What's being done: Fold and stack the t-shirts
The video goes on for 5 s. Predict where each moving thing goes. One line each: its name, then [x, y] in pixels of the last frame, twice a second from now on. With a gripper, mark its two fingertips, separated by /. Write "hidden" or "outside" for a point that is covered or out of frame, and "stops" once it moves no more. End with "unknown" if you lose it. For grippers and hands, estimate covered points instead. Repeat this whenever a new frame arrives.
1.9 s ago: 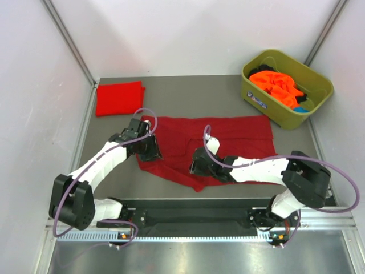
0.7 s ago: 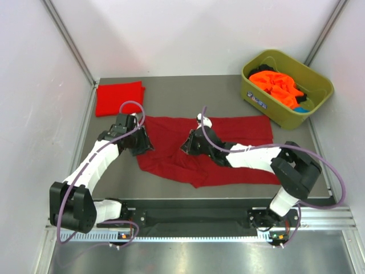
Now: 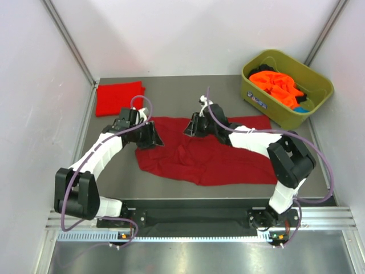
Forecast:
dark red t-shirt: [208, 150] [208, 150] [208, 150] [208, 150] [208, 149] [208, 148] [207, 144] [206, 141] [204, 139] stops
robot's left gripper: [157, 147]/[163, 145] [171, 141]/[176, 141] [179, 145]/[184, 147] [181, 145]/[181, 145] [173, 132]/[173, 132] [171, 135]/[171, 135] [160, 128]/[160, 128] [146, 122]/[146, 122] [143, 119]/[143, 119] [135, 124]/[135, 124] [138, 126]/[138, 126]
robot's right gripper: [184, 132]/[188, 132] [209, 125]/[215, 126] [227, 133]/[233, 134] [245, 139]/[253, 145] [280, 169]/[285, 177] [277, 179]/[281, 187] [280, 176]/[280, 176] [275, 163]/[275, 163] [274, 146]/[274, 146] [266, 141]/[266, 141] [266, 140]/[271, 142]

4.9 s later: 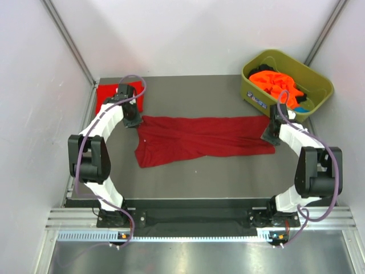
robot's left gripper: [138, 127]/[138, 127] [140, 126]/[140, 126] [143, 126]/[143, 126] [142, 128]/[142, 128] [143, 129]/[143, 129] stops
robot's right gripper: [266, 141]/[270, 143] [266, 142]/[272, 146] [273, 156]/[273, 156] [274, 161]/[275, 162] [271, 143]/[275, 146] [274, 152]/[274, 152] [270, 147]/[274, 149] [270, 146]/[274, 148] [272, 147]/[274, 149] [277, 148]/[277, 148] [279, 149]/[279, 149]

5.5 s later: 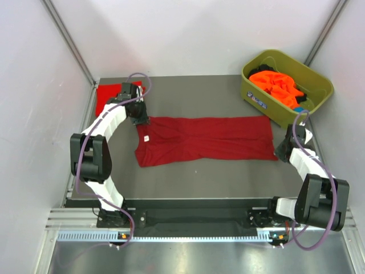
robot's left gripper: [149, 124]/[149, 124] [163, 120]/[163, 120] [169, 128]/[169, 128] [161, 144]/[161, 144] [160, 147]/[160, 147] [159, 150]/[159, 150] [155, 142]/[155, 142] [153, 126]/[153, 126] [154, 122]/[154, 122] [154, 115]/[155, 115] [135, 126]/[143, 122]
robot's right gripper: [279, 156]/[279, 156] [231, 118]/[238, 120] [181, 125]/[186, 122] [166, 129]/[169, 127] [166, 139]/[169, 137] [171, 139]/[171, 139] [170, 129]/[170, 129] [177, 123]/[177, 123] [180, 119]/[180, 119] [180, 121]/[182, 121] [215, 122]/[222, 124]

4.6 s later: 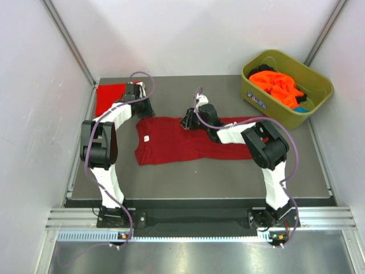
robot's left gripper: [152, 115]/[154, 115] [136, 131]/[144, 127] [143, 160]/[150, 155] [140, 163]/[146, 158] [138, 162]/[138, 162] [130, 159]/[135, 156] [142, 166]/[147, 161] [143, 164]/[143, 164] [134, 161]/[134, 161] [131, 165]/[133, 164] [135, 136]/[140, 132]
robot's right gripper: [180, 122]/[184, 121] [223, 125]/[230, 127] [264, 143]/[270, 149] [269, 149]/[276, 155] [274, 151]/[281, 158] [274, 155]/[280, 162] [274, 154]/[279, 160] [277, 157]/[278, 157] [278, 159]/[278, 159] [275, 164]/[277, 166] [271, 153]/[273, 155]

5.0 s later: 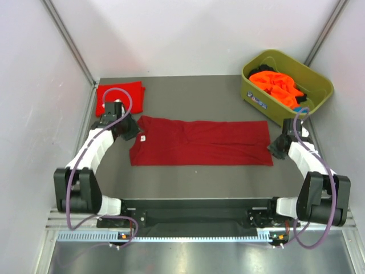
robot's left gripper: [137, 134]/[142, 131] [147, 124]/[152, 121] [150, 120]/[155, 118] [154, 120]/[156, 119] [155, 119]/[155, 119] [151, 116]/[151, 116] [150, 116]/[150, 116] [149, 117]/[149, 117] [145, 119]/[148, 118] [134, 122]/[140, 120] [142, 128]/[149, 125]
robot's right gripper: [270, 151]/[273, 154] [268, 148]/[271, 150] [221, 113]/[228, 115] [173, 119]/[180, 117] [175, 121]/[178, 120] [176, 125]/[180, 124] [177, 126]/[180, 125] [182, 126]/[182, 126] [182, 123]/[184, 122] [189, 116]/[197, 114] [213, 125]/[223, 123]

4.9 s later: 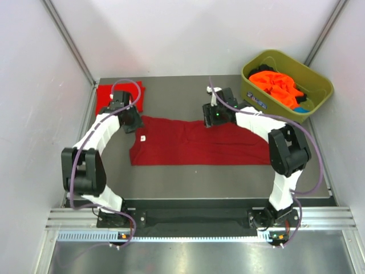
dark red t-shirt: [201, 143] [201, 143] [201, 143] [201, 143] [201, 143] [201, 143] [201, 143] [202, 143] [203, 142] [205, 141] [209, 140]
robot's left gripper: [137, 131]/[143, 127] [143, 146]/[149, 143] [127, 140]/[134, 135] [126, 154]/[132, 148] [125, 156]/[130, 152] [131, 151]/[131, 151] [122, 138]/[127, 134] [146, 139]/[152, 135] [153, 136]/[159, 131] [159, 132]/[165, 128] [168, 127]/[174, 122]
robot's right gripper: [205, 124]/[215, 122] [230, 136]/[241, 136] [240, 143]/[251, 144] [248, 145]/[259, 147] [240, 131]/[251, 133] [210, 124]/[220, 122] [216, 131]/[224, 124] [225, 145]/[228, 134] [228, 146]/[233, 136] [231, 146]/[240, 136] [237, 145]/[247, 137]

